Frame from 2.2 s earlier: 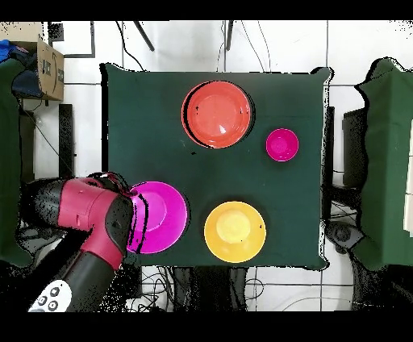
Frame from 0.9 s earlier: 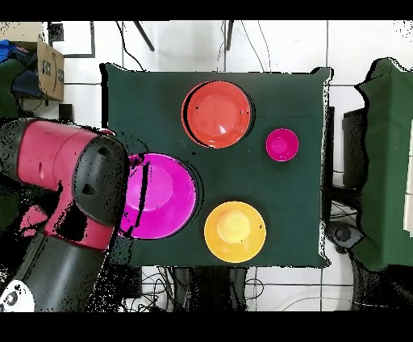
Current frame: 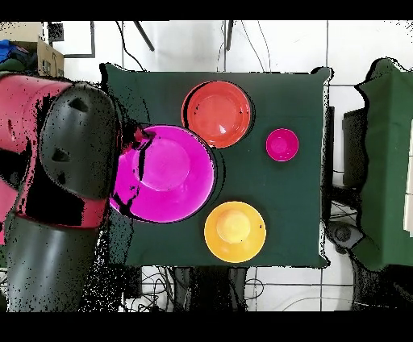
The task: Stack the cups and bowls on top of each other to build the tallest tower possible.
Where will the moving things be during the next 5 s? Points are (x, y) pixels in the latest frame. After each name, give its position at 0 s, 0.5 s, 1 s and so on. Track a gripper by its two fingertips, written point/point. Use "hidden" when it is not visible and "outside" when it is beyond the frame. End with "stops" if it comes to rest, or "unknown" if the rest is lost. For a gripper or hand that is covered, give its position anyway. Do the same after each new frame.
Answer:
large magenta bowl: (165, 174) (167, 158) (167, 146) (168, 136) (174, 123) (181, 116) (184, 111) (185, 106) (190, 101) (200, 95) (208, 93)
gripper: (154, 128)/(154, 128) (155, 112)/(155, 112) (153, 100)/(153, 100) (154, 90)/(154, 90) (161, 79)/(161, 79) (170, 73)/(170, 73) (174, 68)/(174, 68) (172, 63)/(172, 63) (176, 57)/(176, 57) (187, 51)/(187, 51) (196, 49)/(196, 49)

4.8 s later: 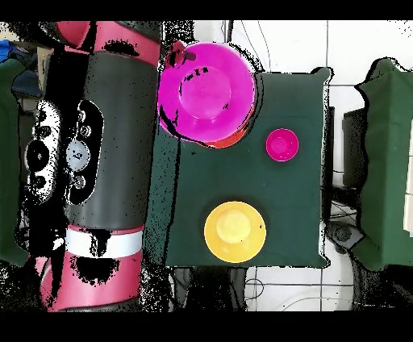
large magenta bowl: (206, 93) (211, 93) (211, 94) (212, 91) (212, 89) (210, 89) (209, 88) (211, 87) (211, 85) (213, 82) (218, 83)
gripper: (193, 50)/(193, 50) (199, 51)/(199, 51) (199, 52)/(199, 52) (199, 50)/(199, 50) (201, 47)/(201, 47) (199, 48)/(199, 48) (196, 48)/(196, 48) (198, 45)/(198, 45) (198, 43)/(198, 43) (199, 39)/(199, 39) (206, 39)/(206, 39)

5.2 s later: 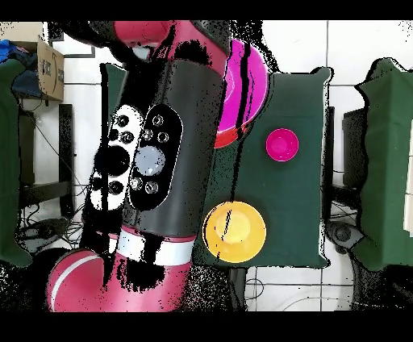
large magenta bowl: (221, 85) (225, 86) (226, 88) (223, 91) (222, 93) (223, 96) (221, 98) stops
gripper: (208, 41)/(208, 41) (213, 44)/(213, 44) (214, 45)/(214, 45) (210, 48)/(210, 48) (208, 53)/(208, 53) (206, 54)/(206, 54) (205, 60)/(205, 60) (202, 65)/(202, 65) (202, 66)/(202, 66) (204, 66)/(204, 66) (201, 65)/(201, 65)

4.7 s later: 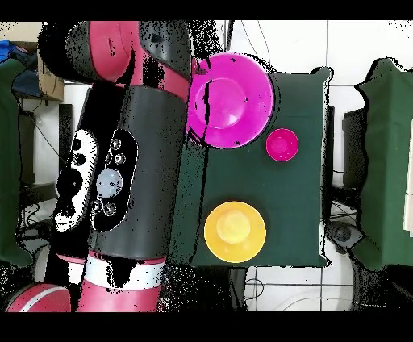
large magenta bowl: (226, 101) (220, 100) (216, 98) (218, 97) (224, 98) (227, 102) (227, 104) (228, 103) (224, 99) stops
gripper: (204, 66)/(204, 66) (197, 65)/(197, 65) (191, 63)/(191, 63) (193, 63)/(193, 63) (200, 65)/(200, 65) (204, 70)/(204, 70) (202, 72)/(202, 72) (202, 71)/(202, 71) (198, 68)/(198, 68) (192, 64)/(192, 64) (195, 66)/(195, 66)

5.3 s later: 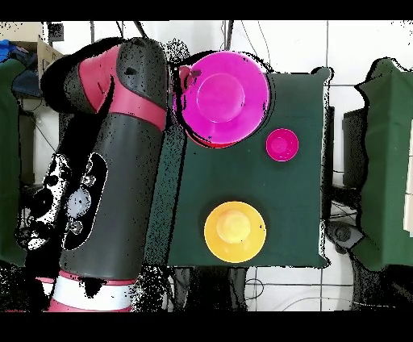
large magenta bowl: (223, 98) (226, 97) (227, 98) (226, 102) (222, 105) stops
gripper: (197, 68)/(197, 68) (199, 68)/(199, 68) (200, 68)/(200, 68) (199, 73)/(199, 73) (196, 77)/(196, 77) stops

